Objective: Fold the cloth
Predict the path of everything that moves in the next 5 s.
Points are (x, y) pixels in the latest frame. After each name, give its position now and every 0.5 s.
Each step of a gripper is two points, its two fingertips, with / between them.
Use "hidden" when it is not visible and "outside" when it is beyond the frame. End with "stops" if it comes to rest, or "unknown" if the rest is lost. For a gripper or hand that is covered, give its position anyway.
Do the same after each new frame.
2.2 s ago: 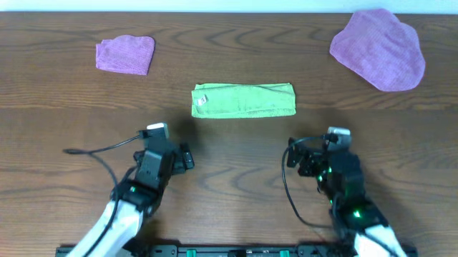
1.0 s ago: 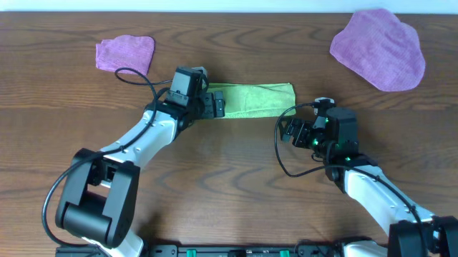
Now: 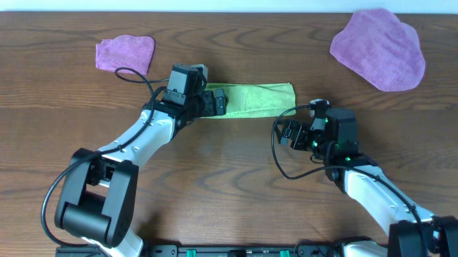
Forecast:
robot's left gripper: (200, 100)/(227, 99) (205, 106)/(230, 105) (215, 103)/(216, 103) (213, 100)/(213, 100) (214, 94)/(215, 94) (210, 103)/(211, 103) stops
robot's right gripper: (275, 123)/(299, 128) (274, 124)/(299, 128) (273, 125)/(297, 129) (272, 126)/(297, 130) (273, 126)/(298, 130) (274, 126)/(300, 130) (277, 131)/(303, 135) (275, 126)/(301, 131) (273, 112)/(297, 118) (272, 103)/(294, 114) (270, 100)/(288, 113)

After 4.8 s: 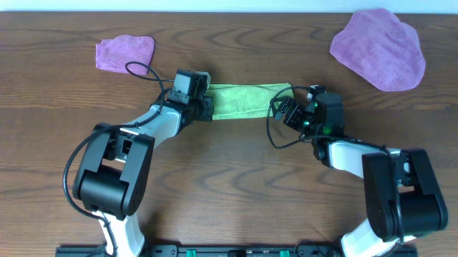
green cloth: (243, 101) (243, 101) (243, 102) (240, 101) (240, 102) (243, 104) (239, 106) (237, 106) (233, 107) (230, 108) (225, 111)
robot's left gripper: (208, 105)/(209, 105) (209, 105)/(209, 105) (209, 105)/(209, 105) (209, 105)/(209, 106) (209, 107)/(209, 107) (213, 109)/(213, 109) (214, 110)/(214, 110) stops
robot's right gripper: (271, 102)/(291, 115) (270, 97)/(284, 108) (278, 108)/(278, 108) (273, 103)/(273, 103) (269, 105)/(269, 105) (280, 104)/(280, 104) (265, 107)/(265, 107) (259, 99)/(259, 99) (243, 105)/(243, 105) (233, 113)/(233, 113) (227, 117)/(227, 117)

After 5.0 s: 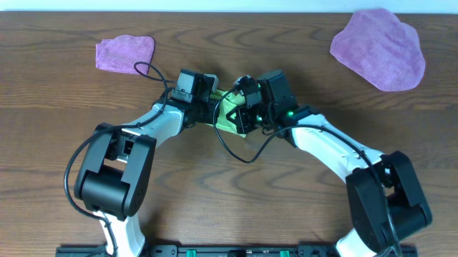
green cloth: (225, 111) (225, 112) (238, 116) (235, 113) (232, 112) (231, 112) (234, 112) (242, 113) (243, 114) (239, 114) (233, 115)
robot's left gripper: (217, 110)/(218, 110) (216, 114)/(217, 114) (229, 121)/(229, 121) (227, 116)/(227, 116) (218, 107)/(219, 107) (216, 113)/(216, 113) (215, 116)/(215, 116) (228, 123)/(229, 123) (228, 116)/(228, 117) (204, 98)/(205, 98) (181, 87)/(181, 87)
robot's right gripper: (227, 117)/(227, 117) (231, 118)/(231, 118) (239, 114)/(239, 114) (242, 108)/(242, 108) (242, 110)/(242, 110) (241, 109)/(241, 109) (245, 107)/(245, 107) (252, 104)/(252, 104) (255, 104)/(255, 104) (249, 106)/(249, 106) (238, 113)/(238, 113)

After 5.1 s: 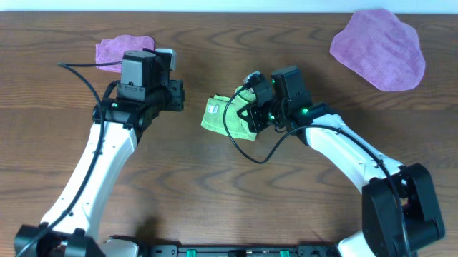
robot's left gripper: (180, 86)/(180, 87) (177, 89)/(178, 90) (178, 92)/(179, 92) (180, 94)/(181, 94) (180, 99)/(181, 99) (187, 108)/(188, 109) (177, 118)/(177, 119) (146, 181)/(147, 181) (149, 173)/(150, 173) (148, 167)/(152, 168) (162, 163)/(163, 163)
robot's right gripper: (238, 113)/(238, 113) (228, 117)/(228, 117) (217, 124)/(217, 124) (206, 125)/(229, 112) (216, 104)/(243, 95) (247, 100)/(283, 87) (312, 149)/(360, 136) (364, 210)/(412, 205) (339, 190)/(384, 189) (332, 169)/(373, 167) (329, 178)/(369, 177)

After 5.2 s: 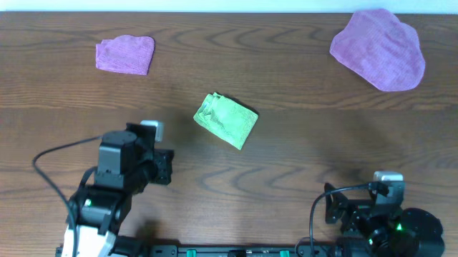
robot's left gripper: (171, 150)/(175, 151) (178, 140)/(204, 139) (188, 131)/(212, 132) (184, 137)/(209, 133) (186, 135)/(210, 129) (187, 129)/(210, 123) (188, 125)/(209, 118) (194, 125)/(213, 116) (197, 127)/(215, 118) (200, 127)/(219, 118) (204, 122)/(222, 114)

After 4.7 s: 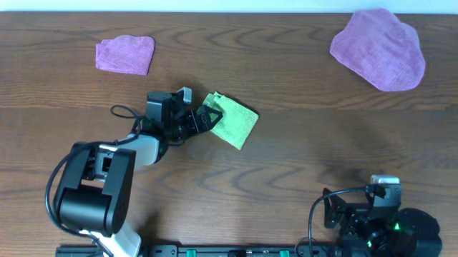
green cloth: (229, 120) (230, 120) (230, 120) (230, 120) (230, 119) (232, 119) (233, 111) (235, 102) (236, 92) (203, 74) (170, 54)
robot's left gripper: (203, 122)/(222, 115) (204, 122)/(222, 114) (203, 123)/(222, 115) (199, 124)/(220, 116) (200, 121)/(218, 114) (205, 121)/(216, 117) (216, 124)/(217, 124) (221, 112)/(221, 112) (217, 86)/(218, 86) (186, 66)/(186, 66) (160, 48)/(161, 47)

